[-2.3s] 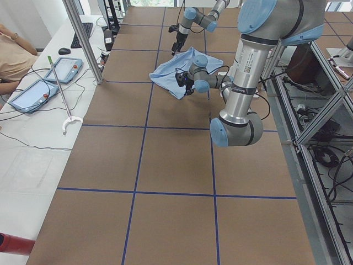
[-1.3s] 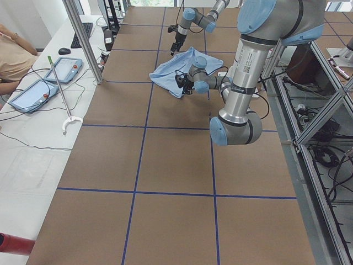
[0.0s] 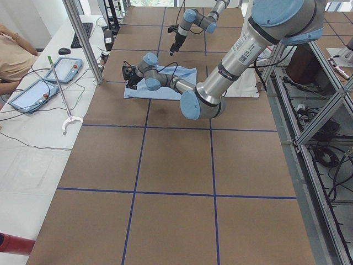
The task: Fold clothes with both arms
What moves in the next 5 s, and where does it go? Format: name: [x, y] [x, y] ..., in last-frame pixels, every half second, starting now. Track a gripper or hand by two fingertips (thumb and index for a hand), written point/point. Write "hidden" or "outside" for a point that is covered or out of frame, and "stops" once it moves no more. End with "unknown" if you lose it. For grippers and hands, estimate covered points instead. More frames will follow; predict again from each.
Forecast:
robot's left gripper: [127, 88]/[127, 87] [132, 90]/[131, 84] [136, 91]/[135, 84] [136, 91]/[135, 84] [136, 91]/[135, 84] [136, 90]/[135, 84] [136, 90]/[135, 83] [136, 90]/[135, 83] [136, 89]/[135, 82] [136, 88]/[135, 82] [136, 86]/[135, 79]
robot's right gripper: [171, 56]/[176, 52] [176, 63]/[181, 59] [183, 70]/[185, 66] [185, 72]/[184, 67] [184, 75]/[182, 71] [183, 74]/[183, 74] [182, 70]/[182, 70] [183, 67]/[183, 67] [184, 66]/[184, 66] [185, 66]/[185, 64] [186, 68]/[189, 66]

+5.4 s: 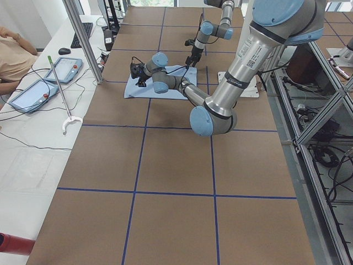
robot's left gripper: [137, 85]/[136, 78] [136, 85]/[135, 78] [136, 85]/[135, 78] [137, 86]/[136, 79] [138, 87]/[137, 80] [160, 84]/[159, 77] [191, 92]/[187, 85] [202, 94]/[198, 86] [203, 95]/[199, 88] [200, 90]/[200, 89] [200, 88]/[200, 87]
robot's right gripper: [186, 69]/[192, 67] [187, 71]/[193, 69] [187, 71]/[193, 70] [189, 71]/[190, 71] [188, 70]/[188, 70] [190, 66]/[190, 66] [191, 63]/[192, 63] stops

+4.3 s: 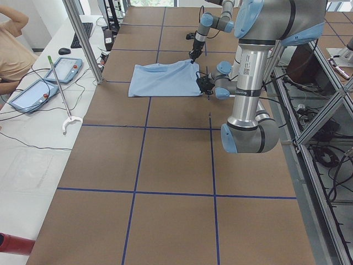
robot's left gripper: [202, 93]/[200, 89] [200, 89]/[200, 89] [201, 84]/[201, 84] [204, 70]/[204, 69] [186, 65]/[186, 64] [168, 70]/[168, 70] [150, 80]/[149, 79] [129, 85]/[128, 77] [132, 82]/[132, 70] [133, 76]/[134, 63] [134, 76]/[134, 63]
robot's right gripper: [192, 63]/[192, 63] [192, 63]/[192, 63] [193, 62]/[193, 62] [198, 54]/[199, 54] [180, 51]/[180, 51] [165, 53]/[165, 53] [152, 61]/[153, 61] [137, 57]/[142, 55] [143, 54]/[148, 50] [165, 62]/[166, 61] [162, 68]/[162, 68]

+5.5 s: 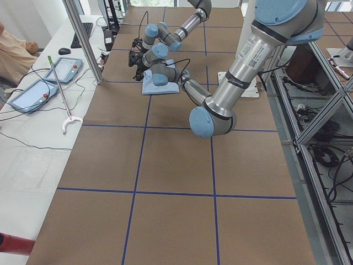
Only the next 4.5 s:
human hand on the left: outside outside outside outside outside outside outside [1, 14]/[1, 8] [14, 21]/[16, 17] [25, 27]/[29, 25]
robot's left gripper: [134, 78]/[134, 65] [134, 82]/[135, 68] [133, 94]/[136, 81] [130, 124]/[138, 111] [126, 158]/[138, 143] [138, 166]/[145, 148] [151, 177]/[156, 158] [150, 176]/[156, 157] [151, 178]/[156, 159] [148, 177]/[154, 157]
robot's right gripper: [141, 65]/[141, 65] [135, 52]/[135, 52] [143, 32]/[143, 32] [156, 14]/[156, 14] [168, 2]/[168, 2] outside [172, 2]/outside [172, 6]/[171, 1] [170, 7]/[169, 3] [170, 8]/[169, 4]

